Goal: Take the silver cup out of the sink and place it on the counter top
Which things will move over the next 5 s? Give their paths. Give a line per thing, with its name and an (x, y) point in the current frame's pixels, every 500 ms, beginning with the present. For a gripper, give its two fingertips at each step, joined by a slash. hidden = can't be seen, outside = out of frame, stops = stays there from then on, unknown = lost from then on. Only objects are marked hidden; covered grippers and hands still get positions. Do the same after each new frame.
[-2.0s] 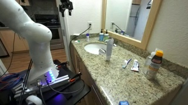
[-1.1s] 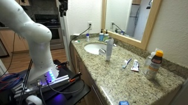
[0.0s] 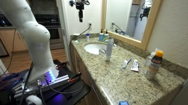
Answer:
gripper: (82, 22)/(81, 22) (87, 30)/(87, 32) (89, 32)/(89, 34) (93, 35)/(93, 36) (98, 39)/(97, 40) (99, 39)/(97, 39) (99, 39)/(96, 39) (97, 40)/(93, 40) (96, 40)/(93, 40) (97, 44)/(94, 44) (99, 48)/(96, 48)

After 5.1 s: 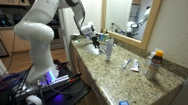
silver cup: (103, 52) (103, 52) (103, 52) (102, 52) (102, 52) (102, 52) (103, 47) (98, 38) (92, 30) (92, 33) (92, 35)
gripper: (99, 48)/(96, 48) (98, 52)/(96, 52) (100, 50)/(98, 49) (100, 50)/(99, 51) (99, 51)/(99, 52) (100, 51)/(100, 51) (101, 46)/(101, 46) (100, 35)/(100, 35) (95, 27)/(94, 27) (93, 31)/(93, 31) (93, 32)/(93, 32)

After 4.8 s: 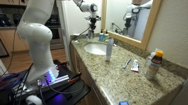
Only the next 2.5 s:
silver cup: (91, 34) (93, 35) (95, 34) (95, 36) stops
gripper: (93, 32)/(92, 32) (94, 33)/(94, 33) (96, 32)/(96, 32) (96, 35)/(96, 35) (95, 35)/(95, 35) (96, 31)/(95, 30)

